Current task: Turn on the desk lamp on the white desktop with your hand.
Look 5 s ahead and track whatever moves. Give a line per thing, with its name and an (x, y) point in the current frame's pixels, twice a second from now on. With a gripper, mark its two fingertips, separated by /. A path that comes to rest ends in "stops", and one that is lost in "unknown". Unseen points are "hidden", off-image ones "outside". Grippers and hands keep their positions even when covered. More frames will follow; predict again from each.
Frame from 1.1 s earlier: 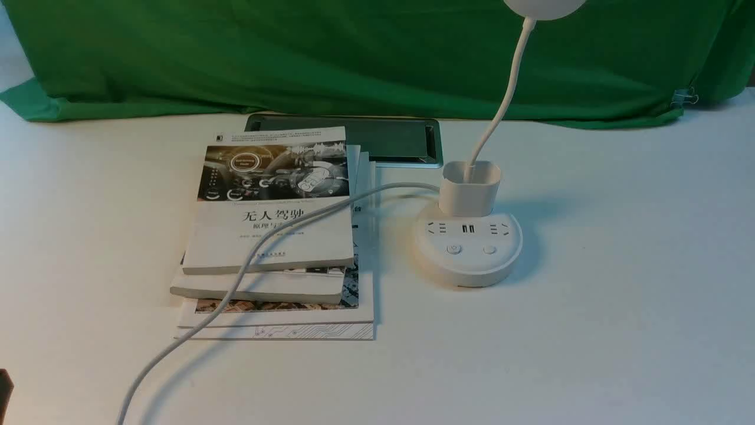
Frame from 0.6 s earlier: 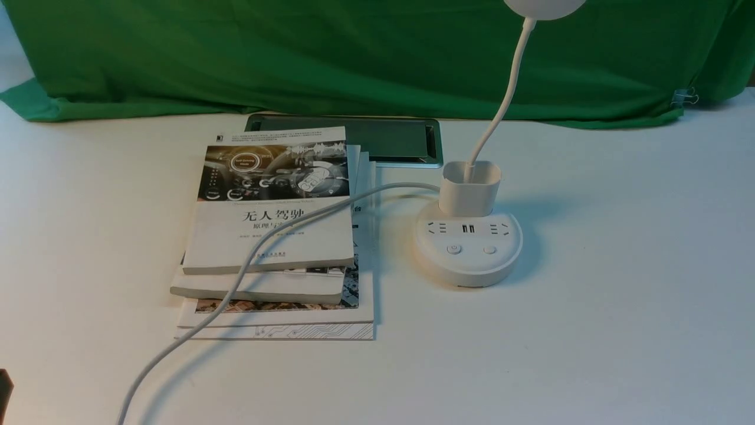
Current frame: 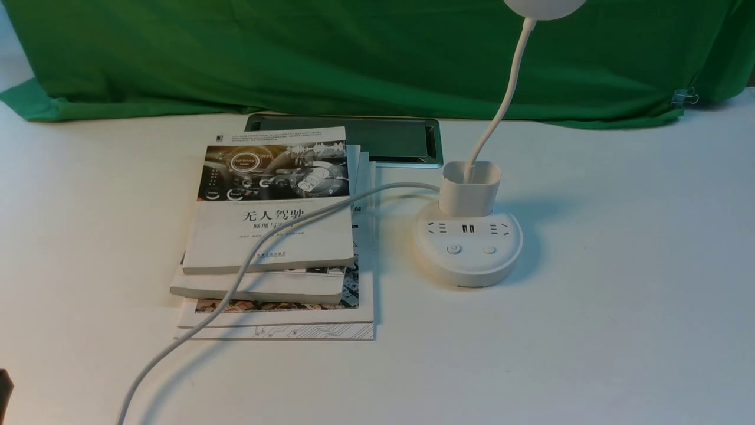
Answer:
robot's right gripper: outside outside outside outside (627, 179)/(630, 177) (521, 232)/(522, 231) (497, 238)/(499, 237) (490, 245)/(492, 244) (489, 252)/(491, 251) (526, 196)/(528, 194) (687, 182)/(692, 179)

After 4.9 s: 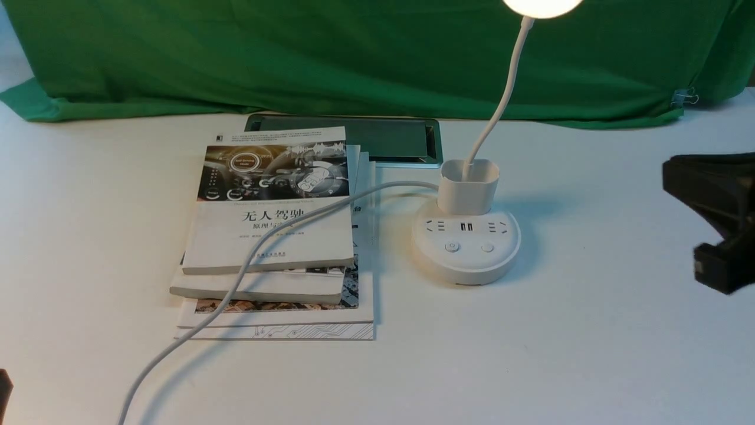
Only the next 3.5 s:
robot's right gripper: (667, 176)/(672, 173) (742, 271)/outside outside outside stops

